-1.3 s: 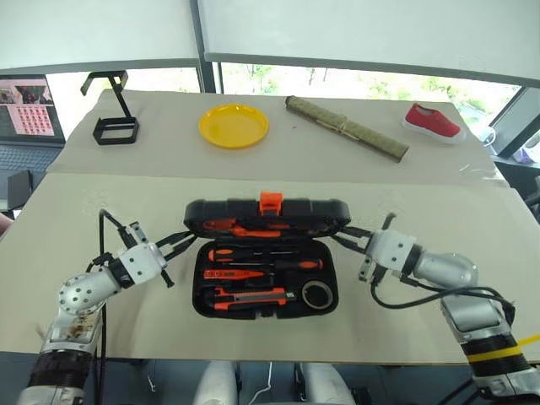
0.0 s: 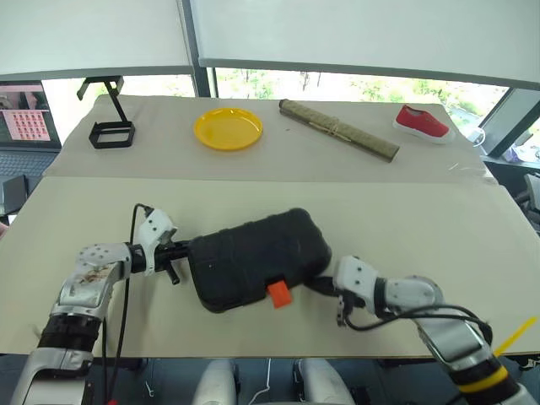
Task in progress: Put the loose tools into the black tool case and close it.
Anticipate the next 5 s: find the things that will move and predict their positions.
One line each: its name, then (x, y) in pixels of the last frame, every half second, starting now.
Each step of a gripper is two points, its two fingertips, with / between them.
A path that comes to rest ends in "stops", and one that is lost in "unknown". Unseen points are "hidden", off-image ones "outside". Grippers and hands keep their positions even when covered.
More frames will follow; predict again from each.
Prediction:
black tool case with orange latch: (258, 259) (258, 244) (257, 242) (254, 242) (252, 242) (250, 241) (250, 241) (249, 241) (248, 240) (244, 241) (241, 242)
left gripper: (202, 243)/(202, 247) (197, 212)/(198, 216) (227, 219)/(227, 222) (241, 226)/(241, 230) (240, 227)/(240, 230) (239, 228)/(239, 231) (241, 230)/(241, 233) (241, 232)/(241, 234) (241, 232)/(241, 235) (218, 234)/(223, 243) (194, 235)/(205, 250)
right gripper: (301, 279)/(300, 283) (310, 272)/(310, 275) (303, 272)/(303, 275) (288, 270)/(288, 273) (283, 268)/(283, 271) (285, 265)/(285, 267) (289, 262)/(289, 265) (286, 259)/(286, 262) (280, 256)/(280, 259) (296, 254)/(293, 264) (313, 251)/(307, 268)

